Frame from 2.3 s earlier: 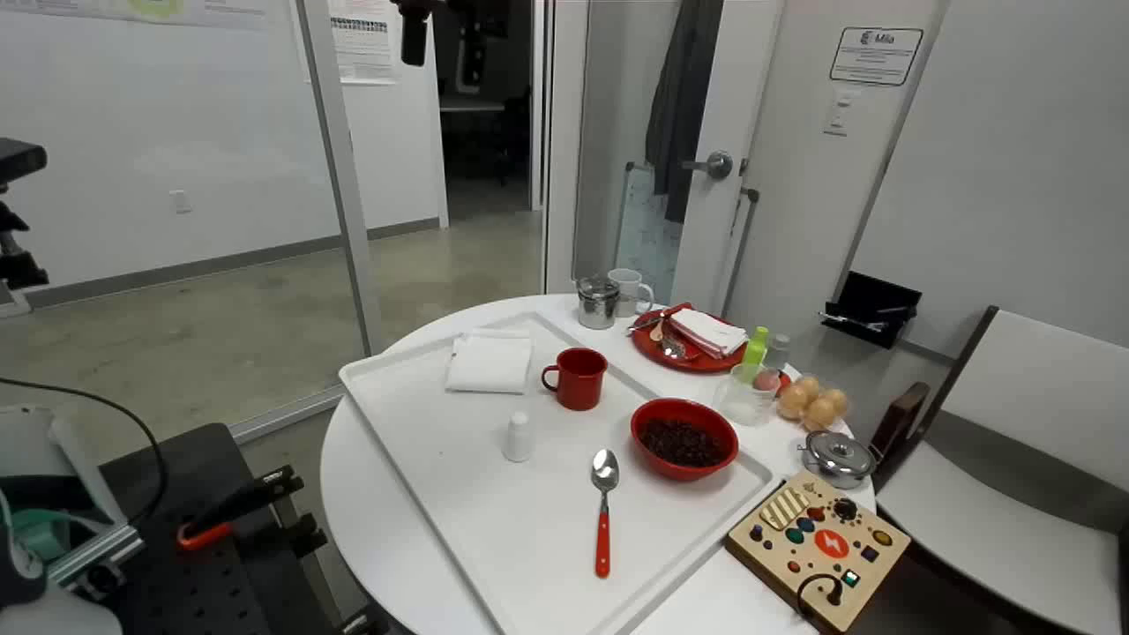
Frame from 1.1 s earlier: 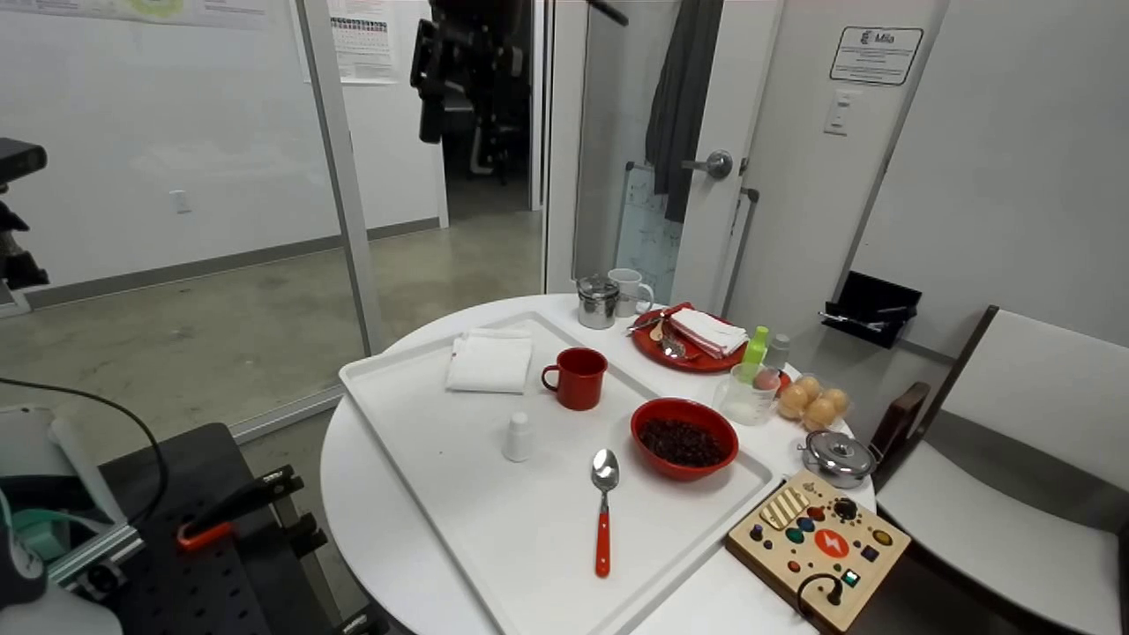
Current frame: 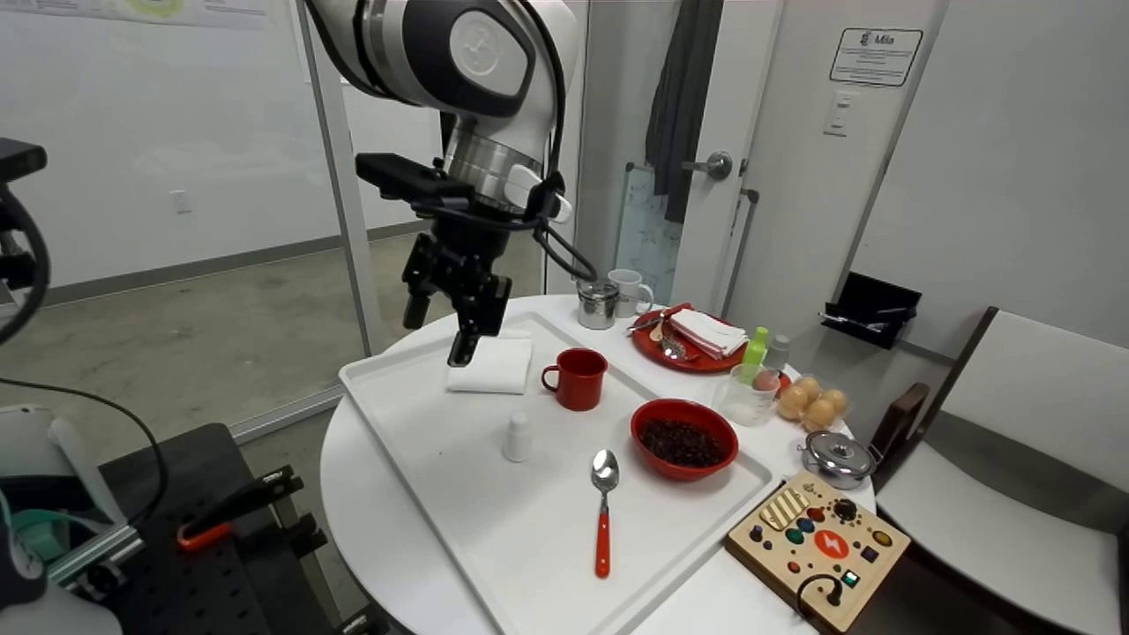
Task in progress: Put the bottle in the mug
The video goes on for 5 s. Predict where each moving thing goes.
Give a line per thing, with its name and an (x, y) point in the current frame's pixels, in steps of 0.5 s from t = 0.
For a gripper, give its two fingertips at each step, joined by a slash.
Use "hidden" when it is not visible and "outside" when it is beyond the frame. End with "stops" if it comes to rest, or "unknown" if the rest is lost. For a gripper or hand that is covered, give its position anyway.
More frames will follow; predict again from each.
small white bottle: (519, 437) (519, 437) (519, 437) (519, 437) (519, 437) (519, 437) (519, 437) (520, 436) (514, 426) (508, 411) (513, 370)
gripper: (456, 368)/(415, 332) (463, 365)/(422, 331) (489, 450)/(455, 413) (500, 473)/(468, 436) (491, 440)/(457, 410) (498, 435)/(461, 409) (506, 456)/(470, 428) (535, 468)/(500, 443) (524, 439)/(497, 423) (517, 434)/(501, 425) (526, 385)/(509, 377)

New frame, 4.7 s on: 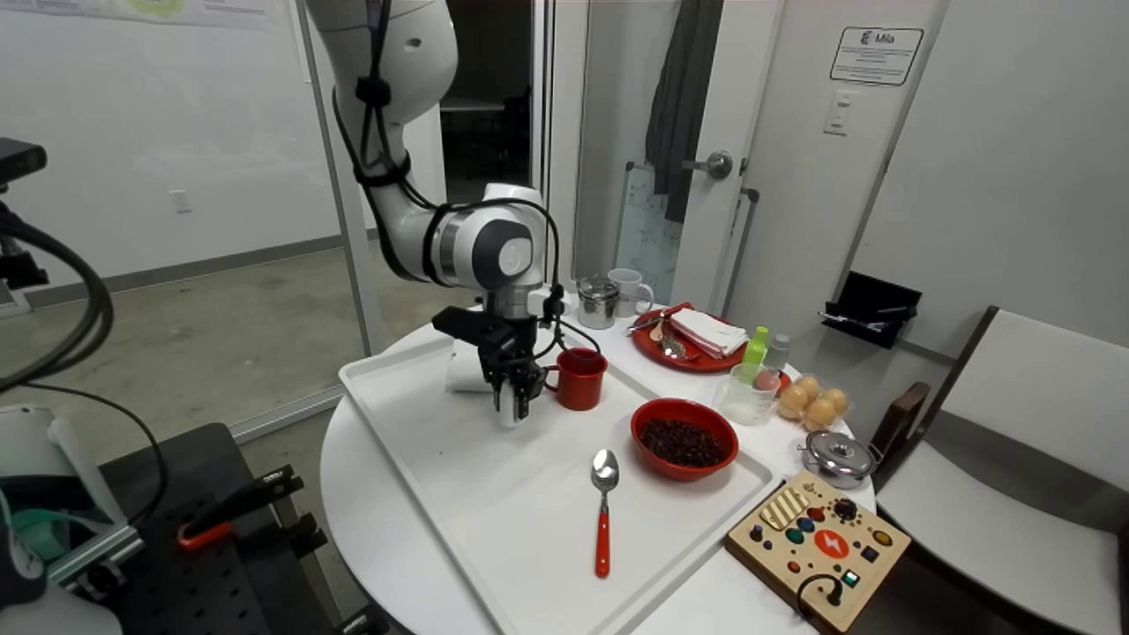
small white bottle: (508, 404) (518, 349) (532, 328) (548, 314) (564, 306) (574, 310) (577, 329) (582, 347) (582, 360) (580, 363) (578, 379)
gripper: (519, 419)/(503, 410) (530, 363)/(513, 356) (544, 350)/(527, 343) (567, 315)/(549, 309) (586, 308)/(569, 303) (585, 332)/(568, 327) (594, 345)/(577, 340) (600, 367)/(584, 360) (593, 377)/(577, 370) stops

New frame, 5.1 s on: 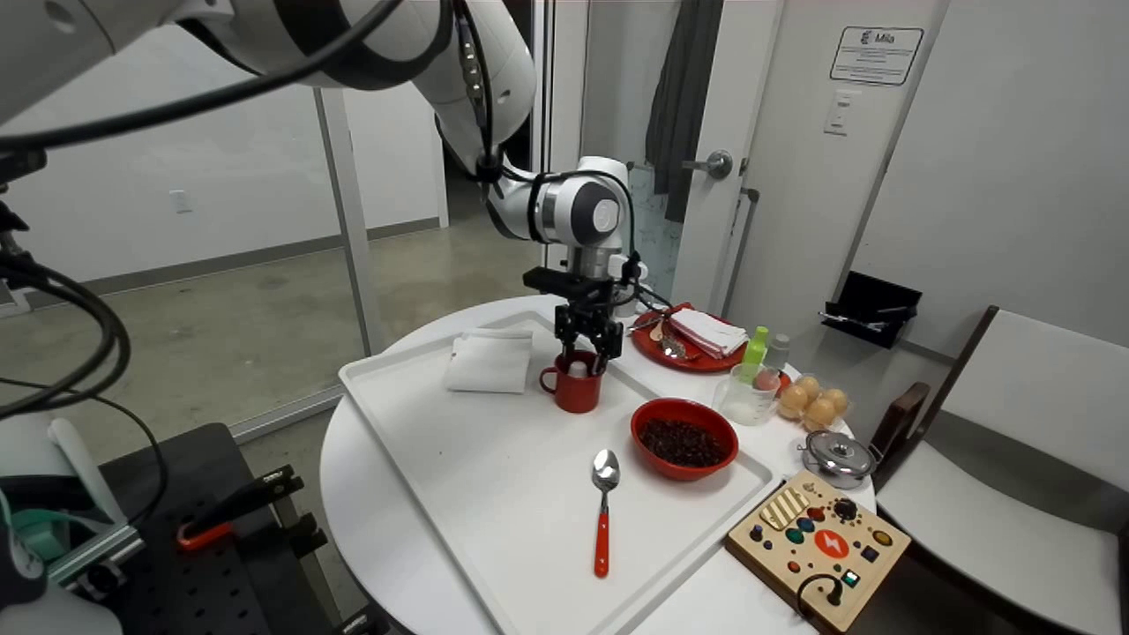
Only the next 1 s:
gripper: (597, 378)/(570, 366) (601, 375)/(568, 361) (603, 323)/(566, 311)

